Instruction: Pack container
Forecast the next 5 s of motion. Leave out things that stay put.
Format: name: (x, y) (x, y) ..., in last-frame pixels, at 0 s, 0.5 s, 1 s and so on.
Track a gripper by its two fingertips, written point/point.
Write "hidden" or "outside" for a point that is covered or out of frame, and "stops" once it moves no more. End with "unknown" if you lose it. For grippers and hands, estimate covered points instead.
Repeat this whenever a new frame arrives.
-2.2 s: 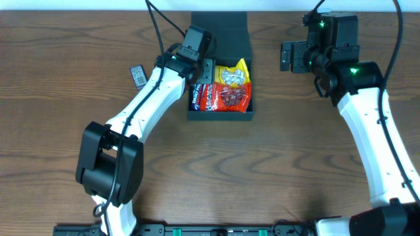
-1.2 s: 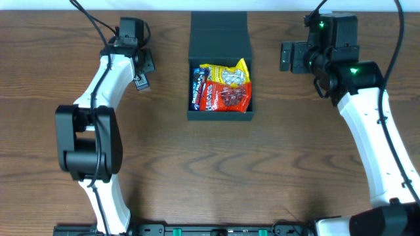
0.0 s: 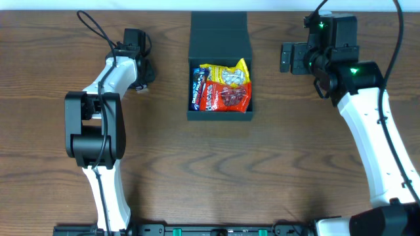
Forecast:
small blue carton: (138, 77) (138, 76) hidden hidden hidden hidden (182, 70) (182, 70) (182, 70) (182, 70) hidden
left gripper: (133, 78)/(146, 75) (132, 78)/(146, 74) (156, 72)/(169, 73) (190, 69)/(201, 74) (192, 71)/(203, 76) (184, 70)/(197, 74) (155, 66)/(173, 68) (168, 69)/(183, 71) (173, 70)/(185, 71) (175, 69)/(183, 70) (167, 60)/(175, 62)

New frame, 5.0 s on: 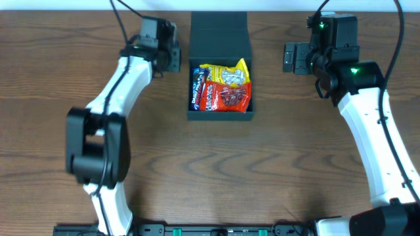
left gripper: (167, 60)/(175, 62) (188, 68)/(195, 69) (191, 75)/(198, 77) (191, 76)/(198, 77) (189, 76)/(201, 78) (184, 72)/(206, 75) (171, 50)/(195, 53) (142, 46)/(163, 47) (175, 56)/(175, 57) (178, 48)/(178, 50) (178, 46)/(178, 49)
right gripper: (287, 60)/(320, 61) (287, 60)/(320, 61) (287, 60)/(320, 61) (287, 60)/(320, 61) (287, 60)/(320, 61) (290, 60)/(317, 61) (296, 61)/(305, 62) (282, 64)/(285, 65) (253, 61)/(254, 59) (247, 47)/(248, 45) (241, 39)/(242, 36)

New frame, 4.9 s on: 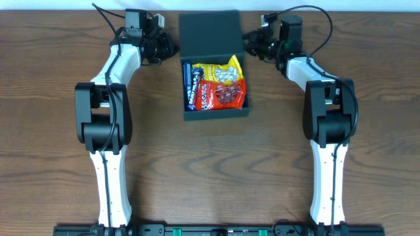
dark green box with hinged lid: (213, 65) (212, 60) (215, 86) stops
left gripper: (178, 48)/(178, 50) (178, 41)/(178, 43) (188, 28)/(188, 31) (178, 29)/(178, 32) (160, 35)/(160, 39) (143, 42)/(143, 47) outside outside outside outside (100, 165)/(138, 163)
right gripper: (241, 39)/(242, 37) (240, 37)/(241, 35) (229, 29)/(230, 27) (240, 43)/(240, 41) (261, 33)/(262, 31) (283, 7)/(285, 3) outside outside outside outside outside

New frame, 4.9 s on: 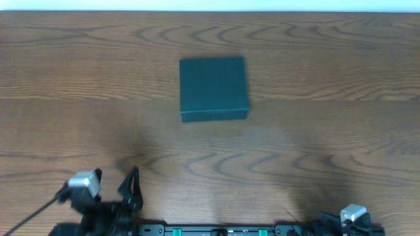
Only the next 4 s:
left gripper: (98, 169)/(136, 167) (105, 151)/(144, 149) (105, 144)/(144, 142) stops
right gripper: outside outside outside outside outside (284, 182)/(322, 161) (272, 176)/(306, 157) (263, 172)/(294, 154) (263, 172)/(294, 154)

